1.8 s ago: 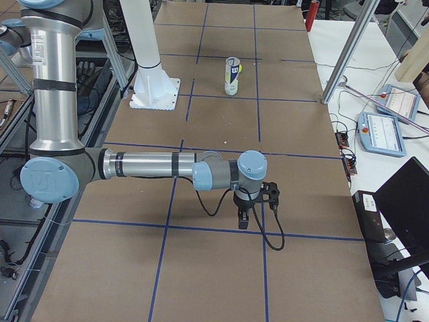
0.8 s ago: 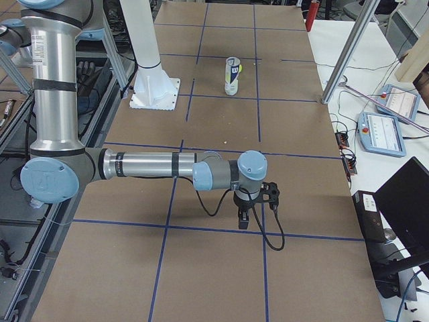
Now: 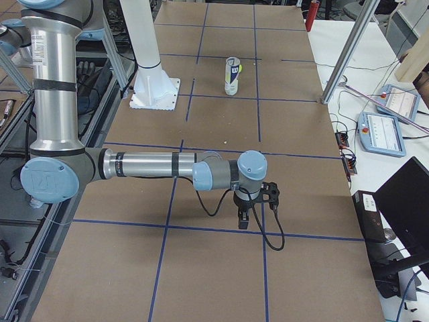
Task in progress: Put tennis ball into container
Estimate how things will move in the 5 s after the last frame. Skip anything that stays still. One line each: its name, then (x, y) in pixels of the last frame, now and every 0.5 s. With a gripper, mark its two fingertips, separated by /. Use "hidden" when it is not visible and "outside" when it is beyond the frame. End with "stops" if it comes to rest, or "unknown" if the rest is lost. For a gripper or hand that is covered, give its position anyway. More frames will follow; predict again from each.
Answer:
yellow tennis ball: (237, 68) (237, 68) (237, 68) (237, 68) (237, 68) (237, 68) (236, 55) (236, 40) (236, 25) (236, 31) (237, 40)
robot's left gripper: (250, 0)/(251, 7) (246, 26)/(245, 34) (241, 48)/(241, 56) (236, 61)/(236, 68) (234, 64)/(234, 72) (235, 67)/(235, 74) (235, 68)/(235, 73) (238, 47)/(238, 53) (236, 27)/(236, 32) (235, 33)/(237, 38) (234, 47)/(236, 53)

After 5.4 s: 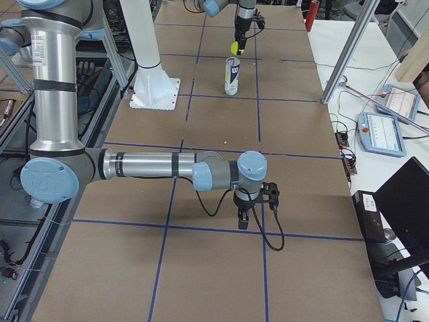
yellow tennis ball: (237, 48) (236, 50) (235, 53) (235, 56) (234, 60) (233, 64) stops
robot's left gripper: (235, 51)/(237, 56) (233, 54)/(235, 60) (233, 53)/(235, 60) (232, 50)/(234, 58) (238, 41)/(237, 48) (258, 22)/(255, 29) (260, 2)/(256, 9) outside/(242, 3) outside stops

